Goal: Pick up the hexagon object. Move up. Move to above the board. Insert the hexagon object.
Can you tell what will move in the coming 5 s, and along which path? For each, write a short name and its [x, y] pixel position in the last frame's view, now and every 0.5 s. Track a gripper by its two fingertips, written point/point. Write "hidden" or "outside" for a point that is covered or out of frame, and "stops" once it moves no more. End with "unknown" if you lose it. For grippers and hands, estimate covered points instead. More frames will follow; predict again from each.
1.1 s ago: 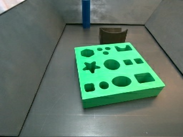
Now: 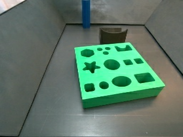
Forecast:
blue hexagonal peg: [86, 14] [86, 14] [86, 14] [89, 14] [89, 14] [89, 11] [87, 6] [83, 1] hidden hidden [83, 1]
gripper: outside outside [97, 8]/[83, 9] [93, 8]/[87, 8] [93, 8]/[87, 8] [94, 3]/[87, 3] outside outside outside outside outside

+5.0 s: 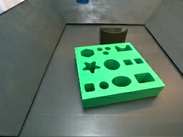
blue hexagonal peg: [83, 1] [83, 4] [85, 8] [81, 9] [71, 11] [70, 14] [81, 19] [82, 25] [86, 31] [88, 35] [88, 39]
gripper: outside outside outside outside outside outside [90, 2]/[76, 1] [89, 15]/[77, 16] [93, 23]/[82, 24] [94, 27]/[84, 28] [92, 37]/[81, 39]

